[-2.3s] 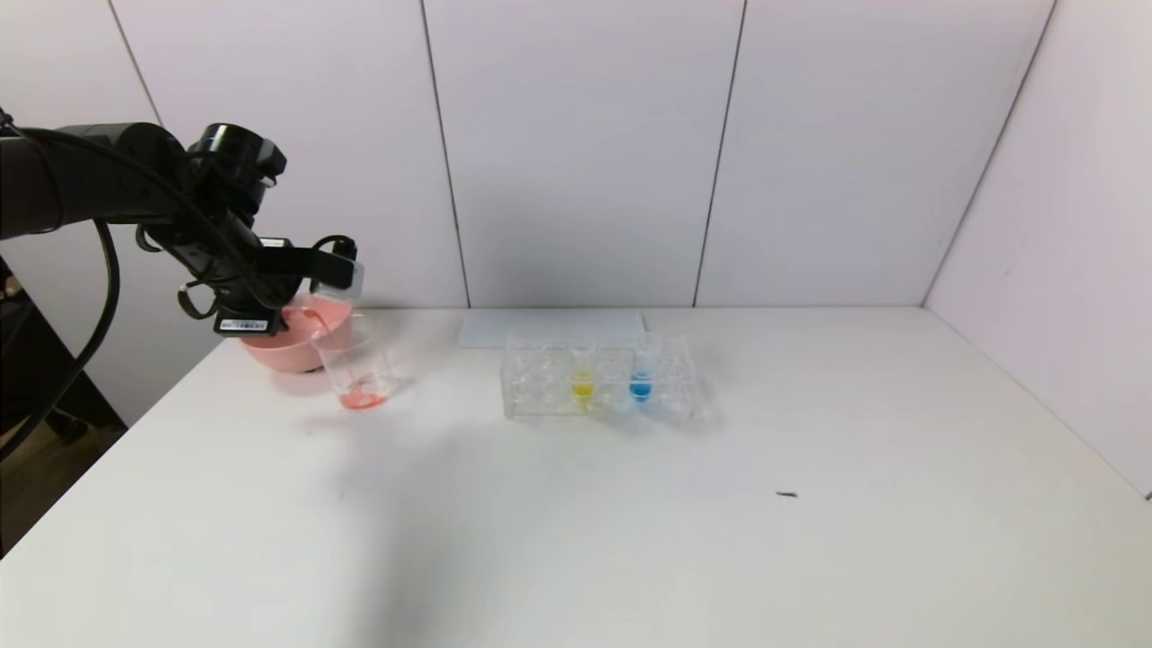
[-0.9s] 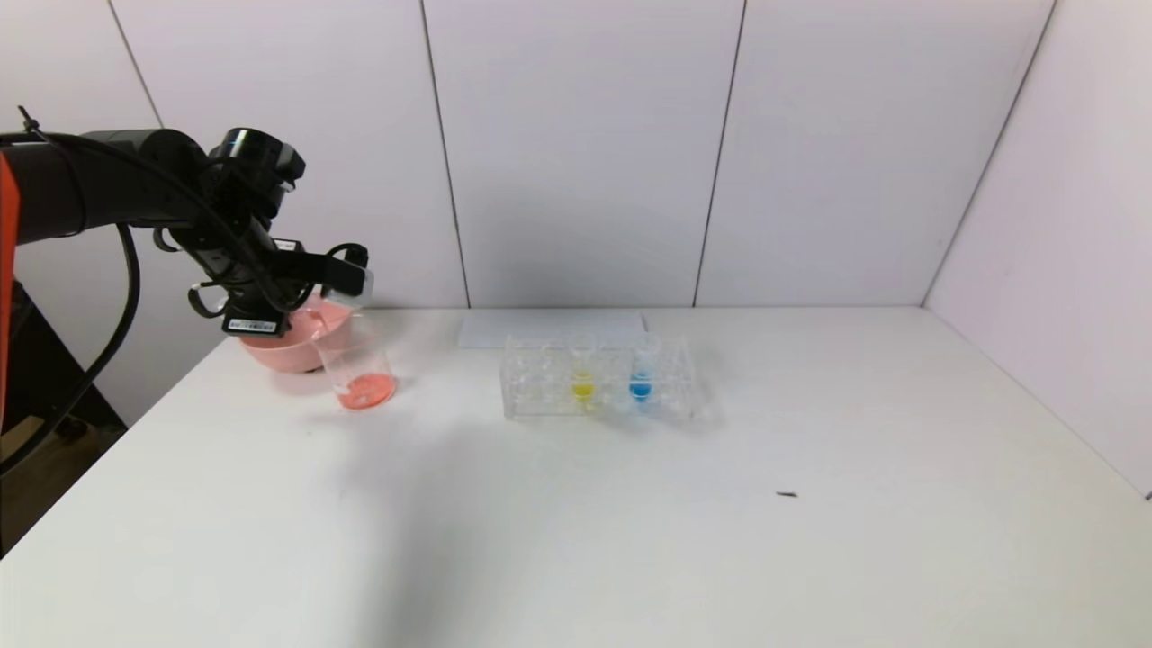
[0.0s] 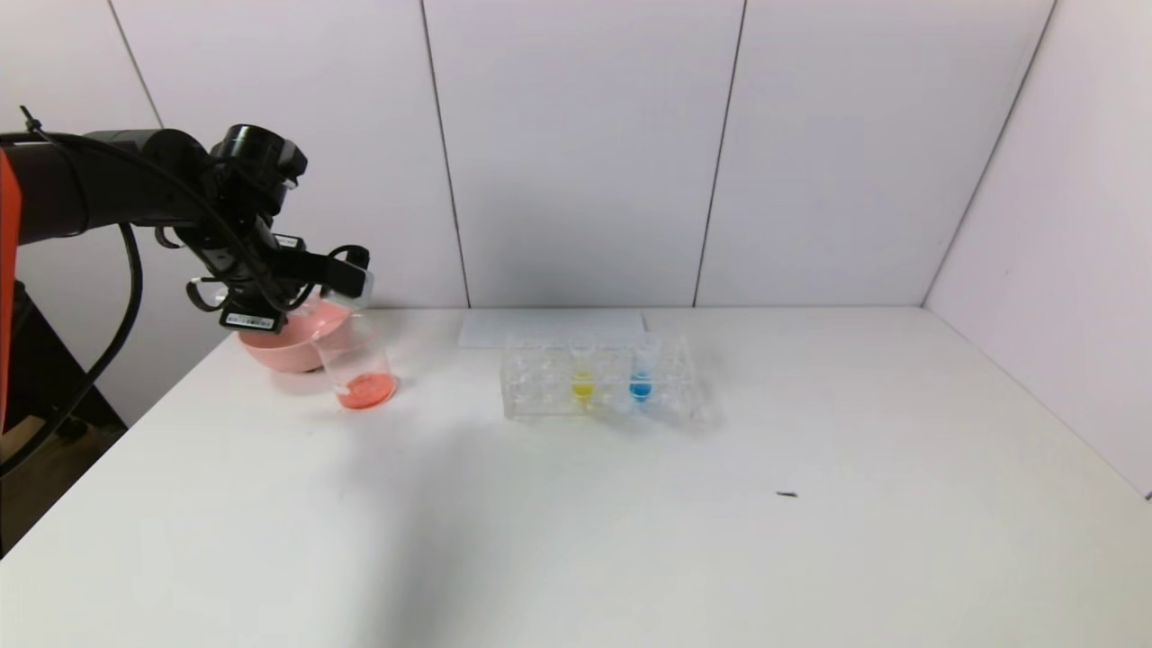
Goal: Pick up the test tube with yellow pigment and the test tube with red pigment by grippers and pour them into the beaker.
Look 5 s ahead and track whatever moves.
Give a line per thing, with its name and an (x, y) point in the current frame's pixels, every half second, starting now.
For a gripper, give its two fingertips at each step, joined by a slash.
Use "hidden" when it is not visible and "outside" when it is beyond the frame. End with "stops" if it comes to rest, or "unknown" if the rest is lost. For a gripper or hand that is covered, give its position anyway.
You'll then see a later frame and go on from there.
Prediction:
test tube with red pigment: (299, 302) (301, 302) (298, 301) (283, 296) (257, 286) (242, 274) (248, 268) (260, 263) (268, 265) stops
robot's left gripper: (289, 300)/(284, 317) (290, 298)/(285, 316) (290, 298)/(285, 316) (283, 294)/(278, 311) (265, 280)/(266, 298) (258, 268)/(265, 285) (266, 252)/(278, 265) (274, 246)/(287, 256) (280, 246)/(294, 253) stops

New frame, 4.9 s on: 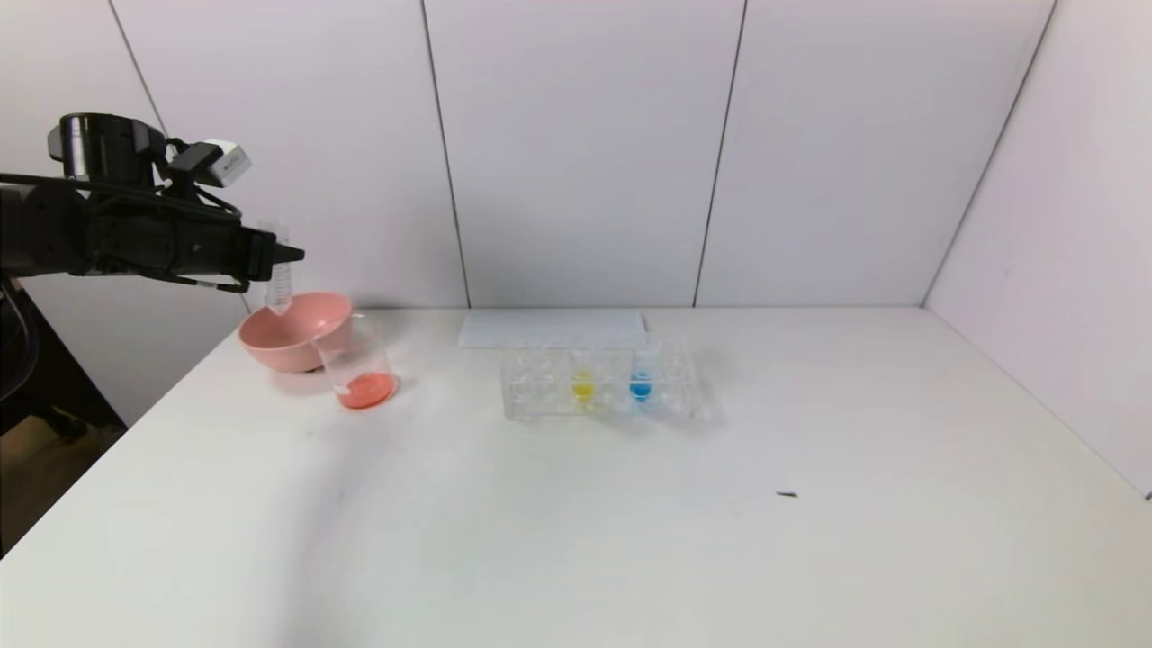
test tube with red pigment: (275, 268) (283, 267) (287, 271) (289, 278) (288, 289) (286, 295) (307, 317) (313, 329) stops
robot's left gripper: (283, 250)/(298, 254) (284, 251)/(299, 253) (291, 254)/(305, 256) (289, 261)/(303, 263) (290, 274)/(303, 275) (285, 279)/(298, 280) (273, 279)/(308, 281) (259, 271)/(313, 275) (242, 251)/(300, 255) (237, 235)/(300, 237) (229, 224)/(296, 227)

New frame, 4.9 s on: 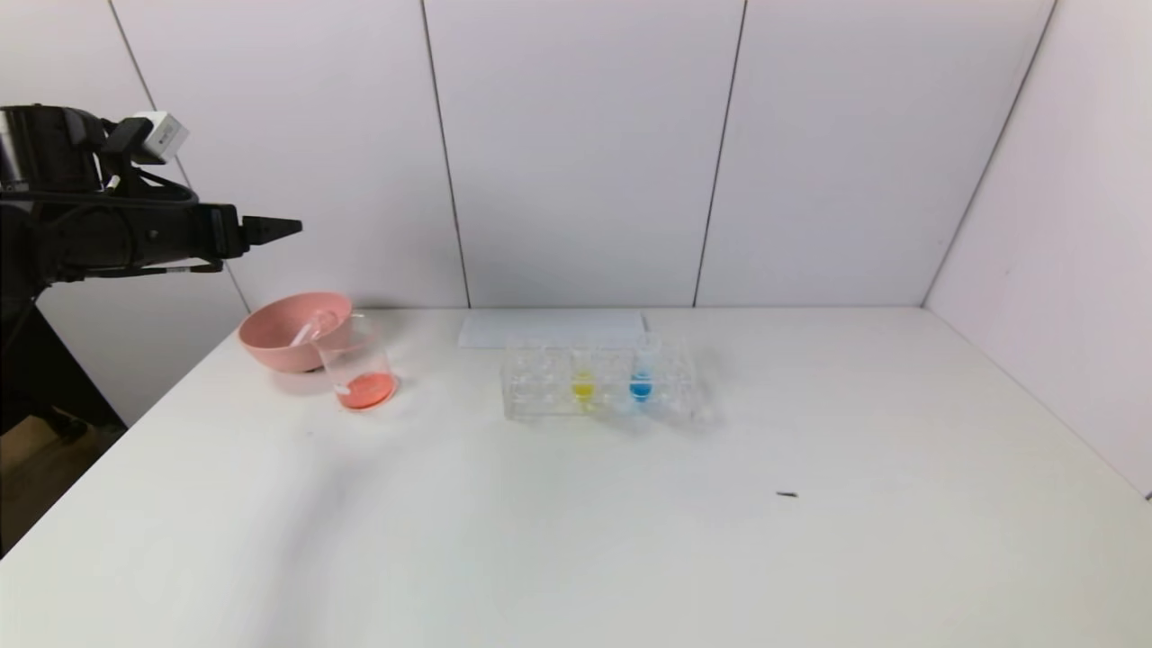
robot's left gripper: (228, 223)/(295, 226) (254, 232)/(322, 239) (280, 239)/(349, 250) (303, 252)/(377, 265) (340, 275)/(418, 288) (374, 292)/(452, 308) (413, 313)/(492, 329) (459, 323)/(537, 343) (486, 336)/(564, 358) (518, 343)/(594, 363) (530, 349)/(604, 369)

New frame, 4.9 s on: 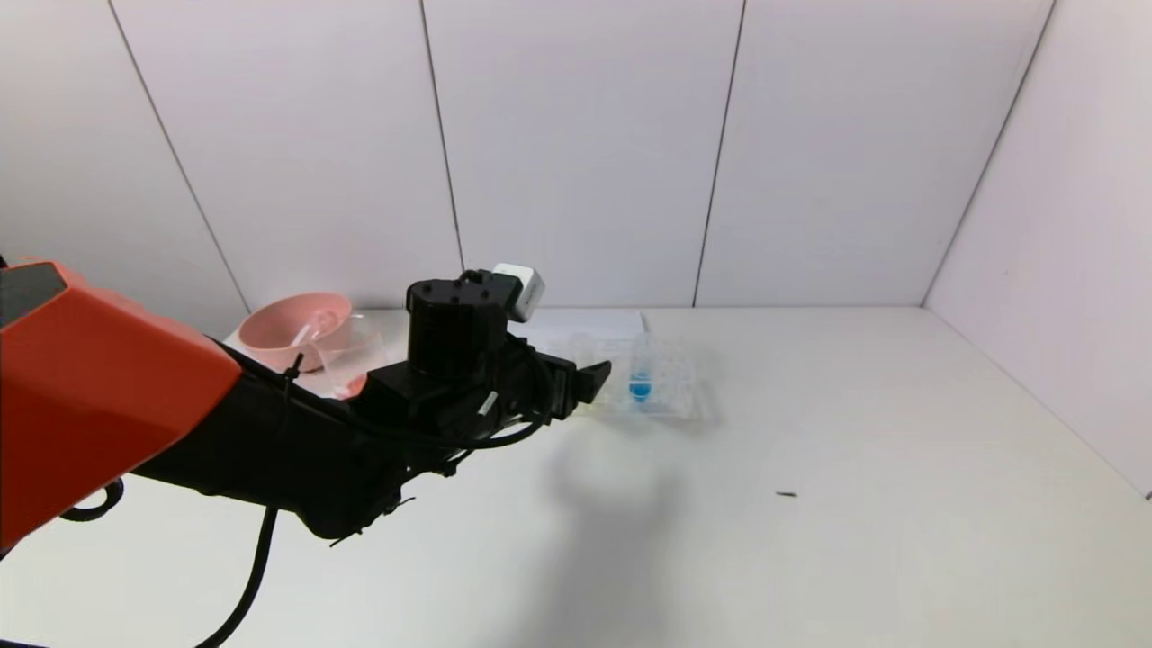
robot's left gripper: (528, 347)/(602, 367) (534, 349)/(606, 367) (542, 351)/(612, 369) (545, 346)/(613, 363) (546, 346)/(614, 363) (544, 347)/(612, 364) (541, 345)/(610, 363) (548, 346)/(600, 360) (567, 351)/(582, 356) (569, 348)/(584, 352) (569, 335)/(584, 340)

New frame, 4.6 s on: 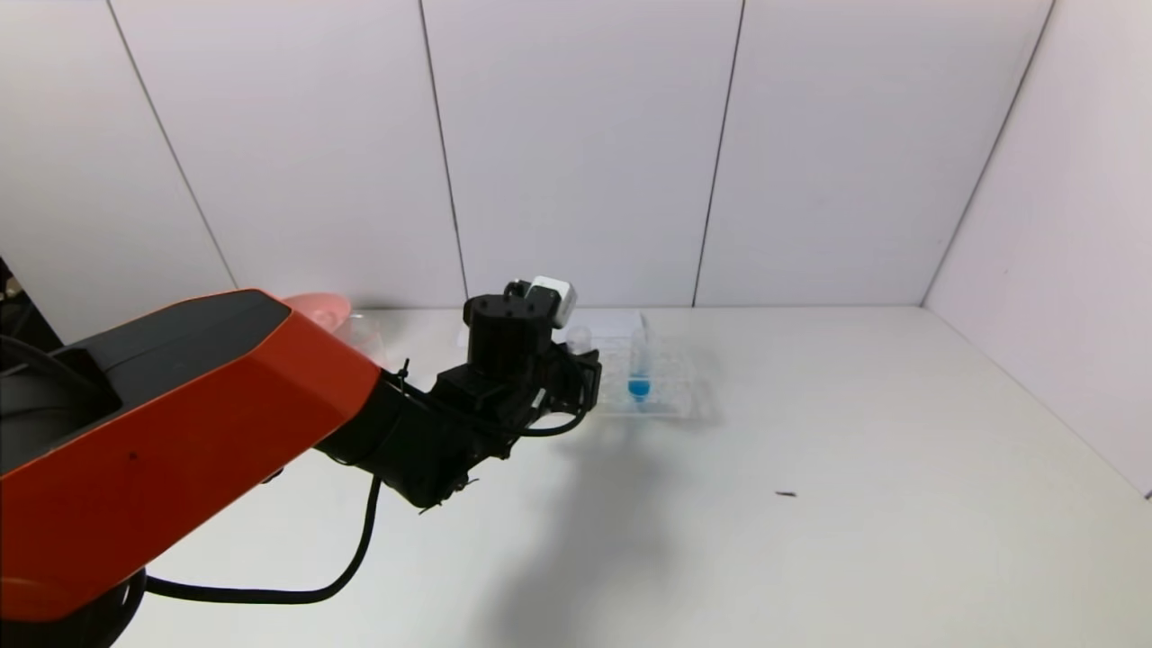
test tube with yellow pigment: (580, 364) (575, 349) (570, 335) (563, 321) (525, 297) (488, 274) (451, 254) (414, 242) (389, 237) (366, 237) (351, 246)
robot's left gripper: (569, 346)/(585, 351) (568, 332)/(584, 336) (566, 314)/(583, 319) (563, 296)/(580, 301) (541, 273)/(559, 277) (483, 257)/(502, 261) (443, 233)/(462, 236) (401, 227)/(420, 229) (375, 220)/(394, 221) (355, 221)/(374, 223) (333, 227)/(352, 228)

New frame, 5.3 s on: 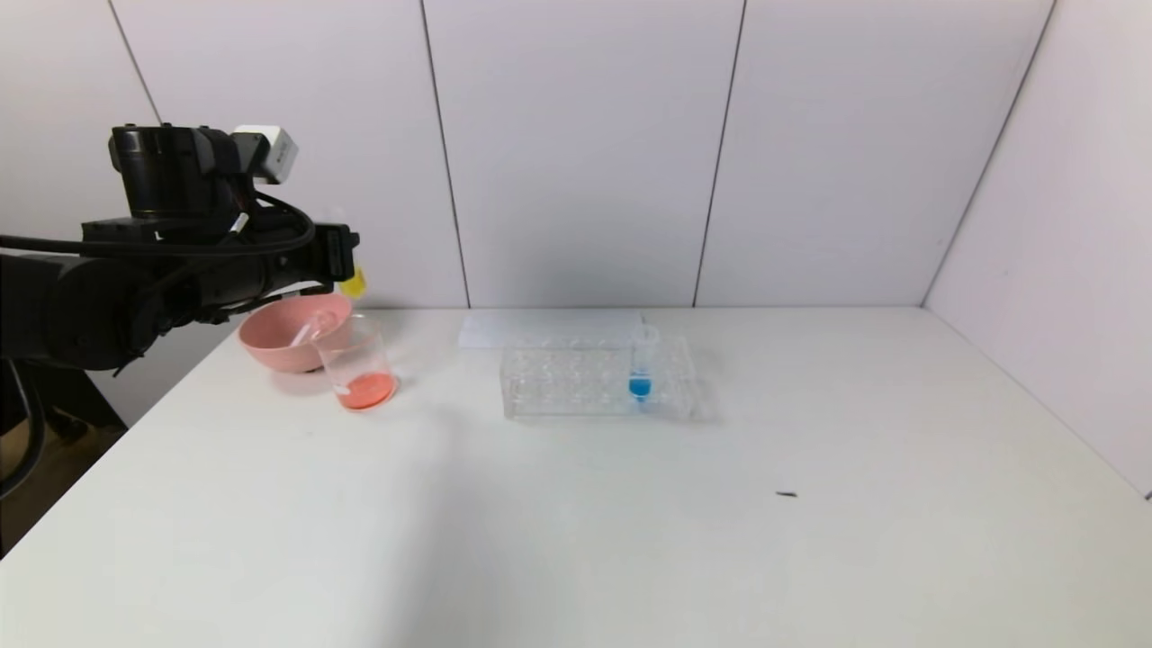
test tube with yellow pigment: (344, 254) (314, 258) (284, 263) (265, 273) (245, 283) (240, 288) (241, 292) (239, 301) (237, 311) (237, 317) (245, 324)
robot's left gripper: (329, 237)/(348, 238) (299, 238)/(318, 238) (268, 249)/(288, 249) (251, 258)/(271, 258) (231, 268)/(251, 269) (226, 272)/(246, 273) (227, 278)/(247, 279) (234, 279)/(253, 283) (232, 289)/(250, 295) (232, 299)/(249, 306) (237, 311)/(254, 317)

